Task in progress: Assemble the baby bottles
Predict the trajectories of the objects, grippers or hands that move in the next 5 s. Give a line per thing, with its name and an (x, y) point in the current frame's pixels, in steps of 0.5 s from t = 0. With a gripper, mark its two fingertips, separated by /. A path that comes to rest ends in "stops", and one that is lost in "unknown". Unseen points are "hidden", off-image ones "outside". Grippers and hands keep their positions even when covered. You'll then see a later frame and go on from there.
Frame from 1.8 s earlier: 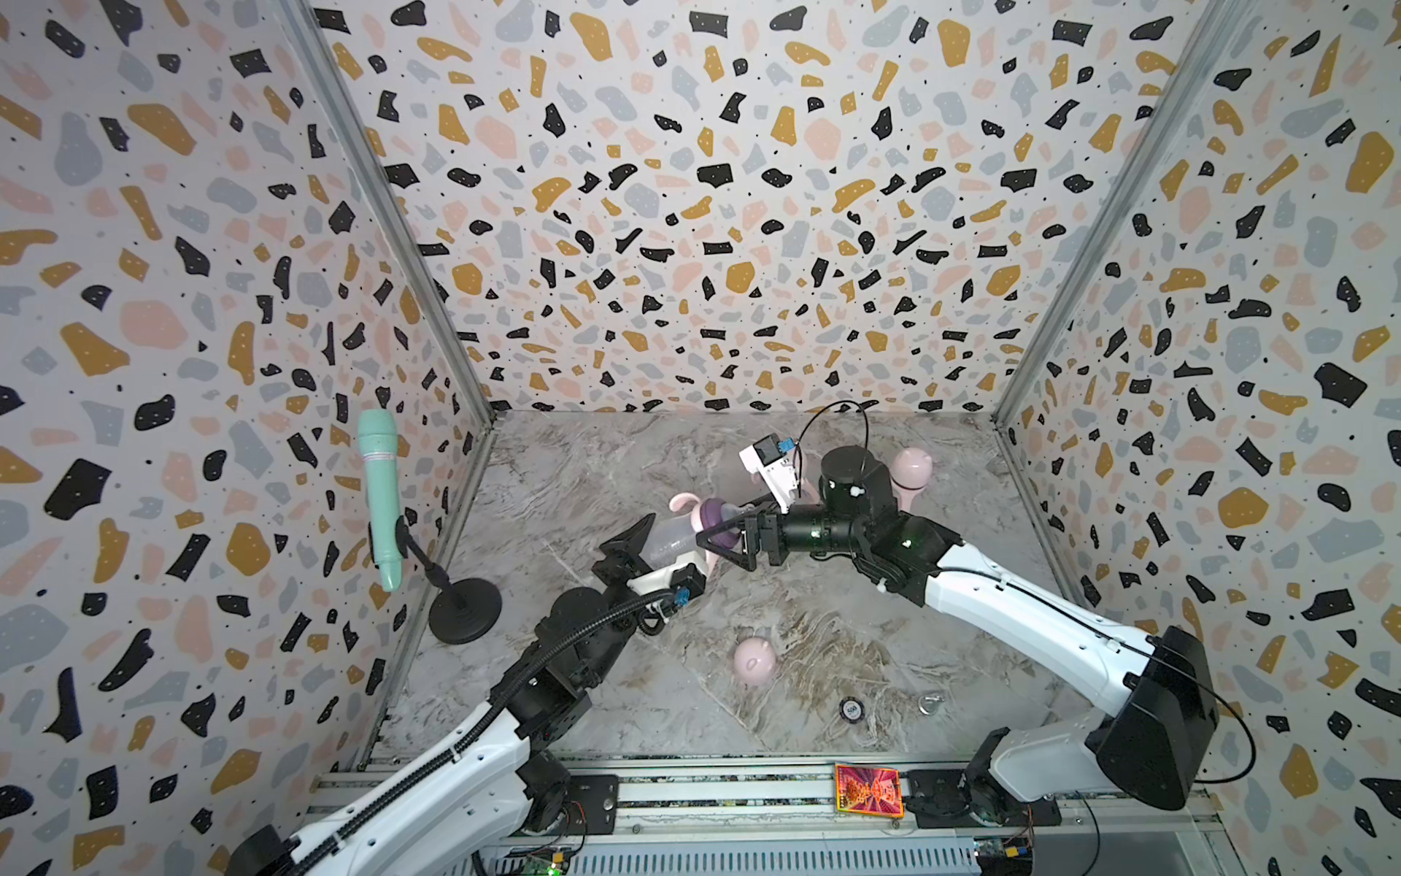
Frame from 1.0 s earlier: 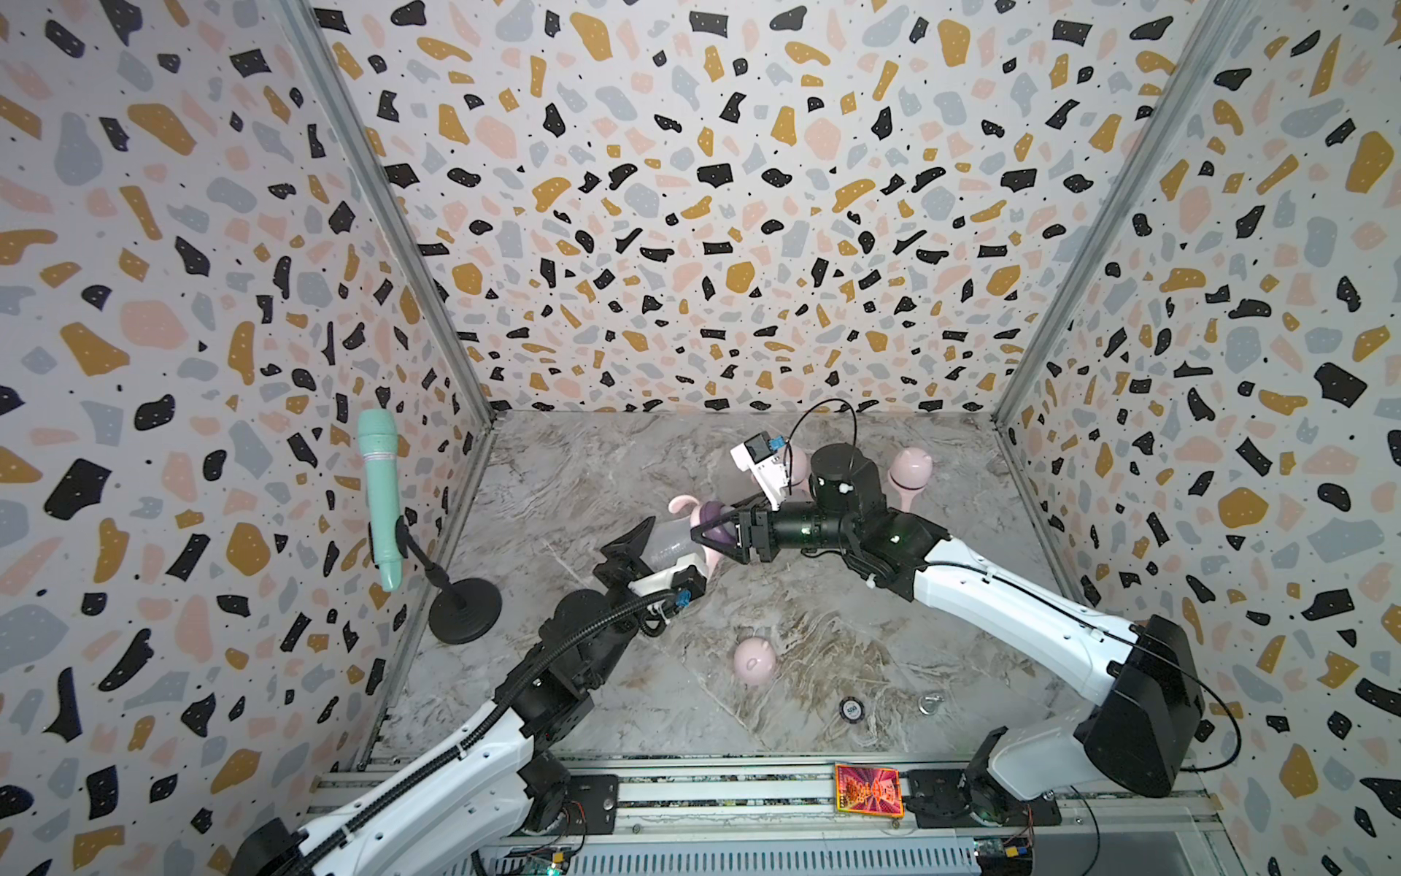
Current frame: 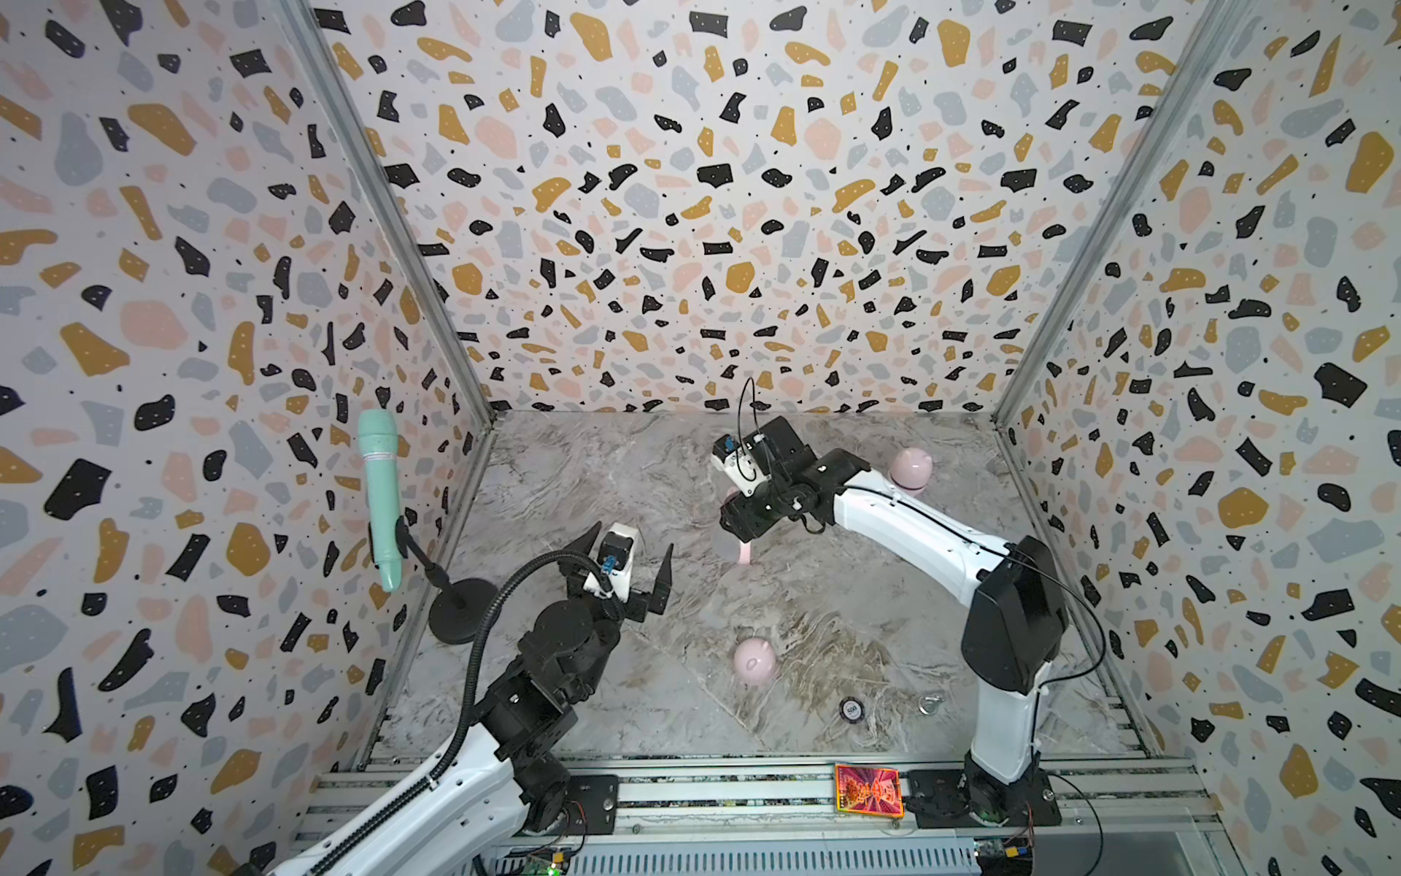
robot's right gripper: (723, 524)/(750, 501) (727, 532)/(753, 508) (723, 536)/(758, 505) (727, 531)/(766, 497) (749, 619)/(772, 578) (749, 681)/(772, 637) (743, 675)/(766, 636) (743, 667)/(762, 637) (761, 550)/(774, 536) (760, 654)/(793, 618) (748, 676)/(783, 645)

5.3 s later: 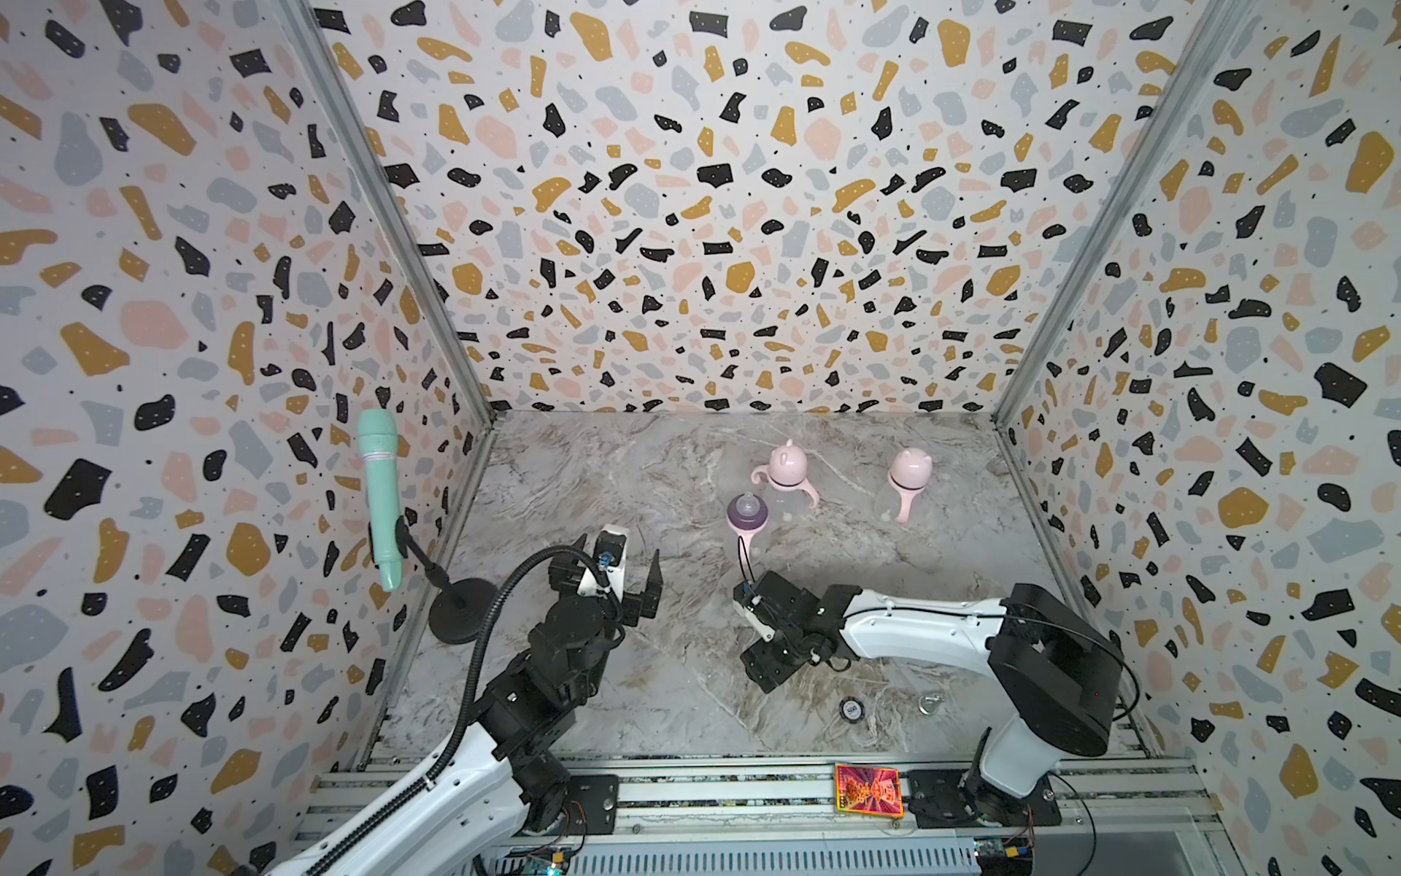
pink dome cap: hidden hidden hidden (764, 477) (753, 486) hidden hidden hidden hidden hidden (746, 504)
robot's left gripper: (586, 537)/(653, 553) (587, 538)/(654, 554) (589, 538)/(655, 554) (592, 538)/(657, 555) (594, 539)/(659, 558) (595, 539)/(659, 558) (597, 540)/(660, 560) (600, 541)/(662, 562) (601, 541)/(663, 563) (624, 526)/(684, 548) (665, 477)/(722, 498)
robot's right gripper: (750, 673)/(784, 645) (756, 664)/(784, 641) (756, 575)/(785, 556) (742, 482)/(769, 465) (738, 497)/(764, 479) (733, 507)/(758, 488) (736, 509)/(760, 489) (733, 516)/(760, 493) (731, 519)/(762, 492) (734, 507)/(768, 478) (757, 479)/(772, 467)

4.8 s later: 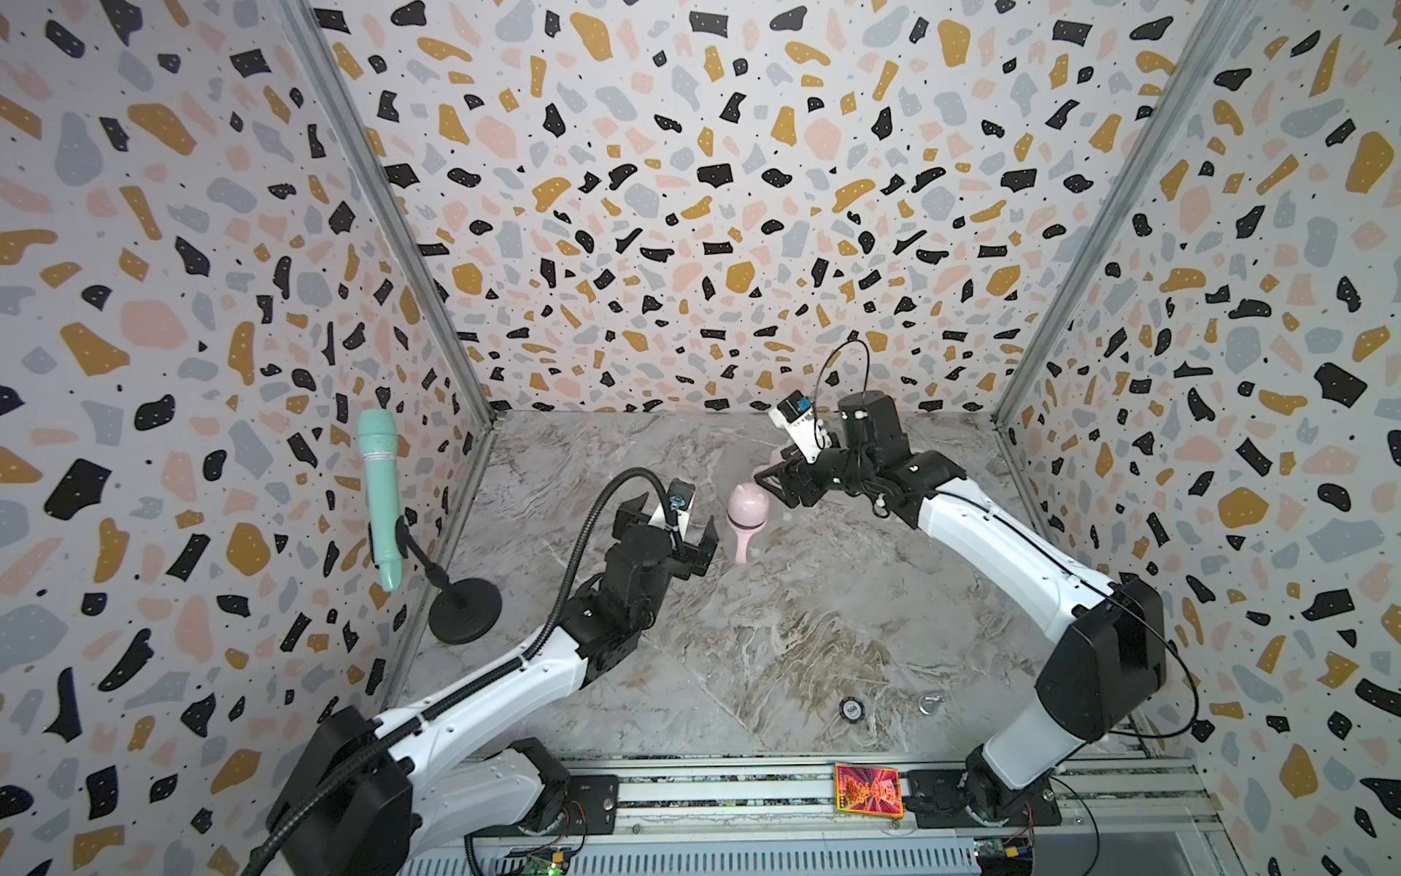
robot's left gripper: (648, 496)/(707, 519) (689, 452)/(741, 468) (703, 463)/(746, 476) (702, 466)/(744, 477) (707, 465)/(744, 476) (719, 470)/(745, 477) (728, 476)/(748, 483) (726, 478)/(749, 486) (719, 456)/(749, 467) (639, 509)/(689, 520) (586, 549)/(647, 553)
robot's right gripper: (755, 479)/(780, 457) (747, 469)/(762, 460) (747, 466)/(757, 463) (748, 469)/(756, 467) (745, 479)/(753, 478) stops

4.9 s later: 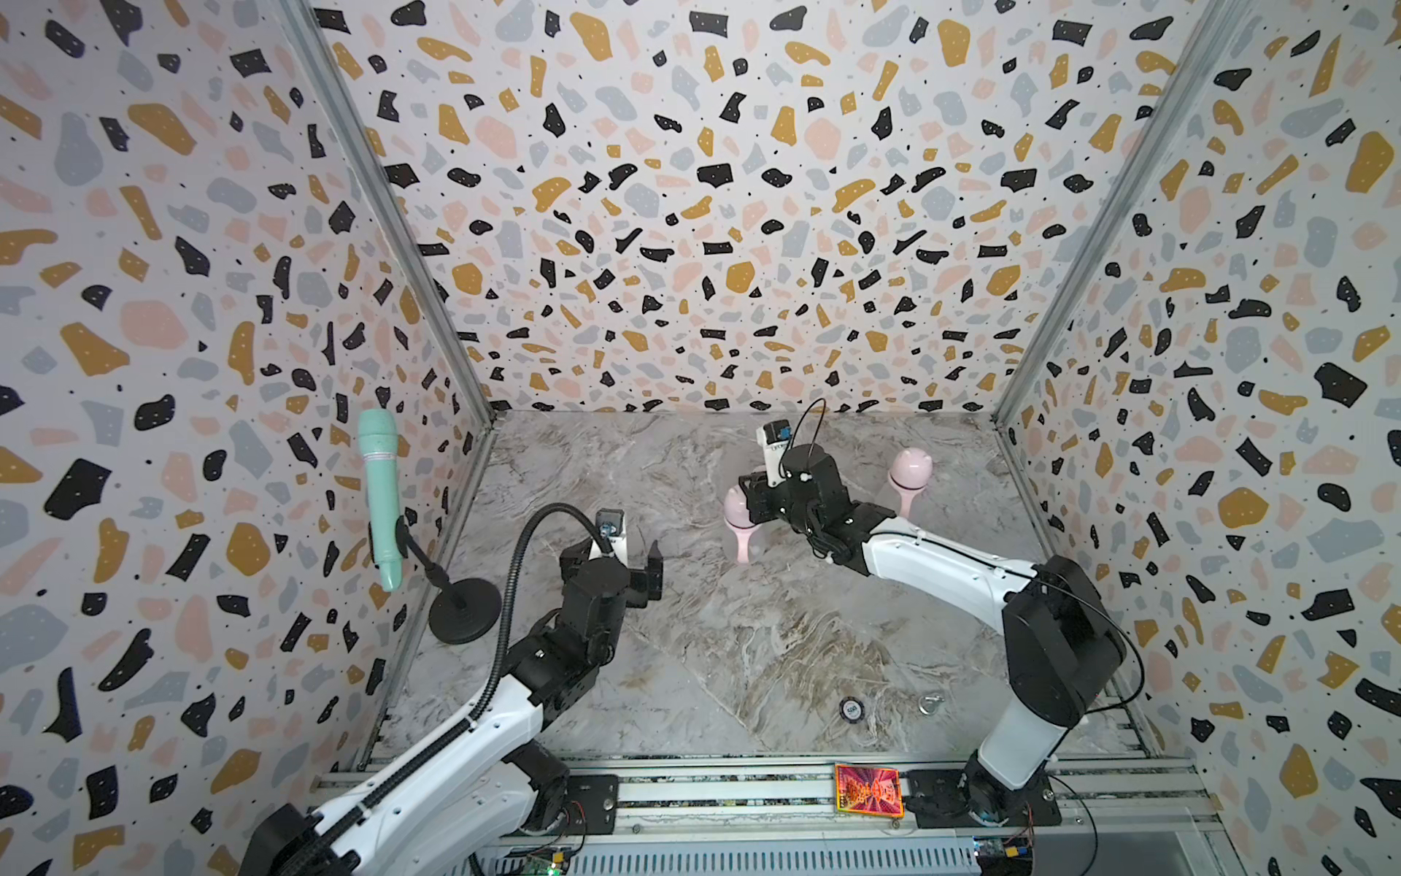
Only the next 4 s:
robot's left gripper: (592, 540)/(652, 545) (577, 555)/(641, 557) (558, 550)/(623, 547) (509, 571)/(572, 554) (509, 569)/(569, 552) (514, 562)/(573, 547) (515, 561)/(575, 546) (529, 553)/(588, 545) (525, 554)/(584, 545)
robot's right gripper: (740, 482)/(751, 479) (742, 475)/(760, 470) (751, 460)/(793, 439) (880, 548)/(934, 544) (921, 545)/(976, 550) (909, 539)/(964, 539) stops

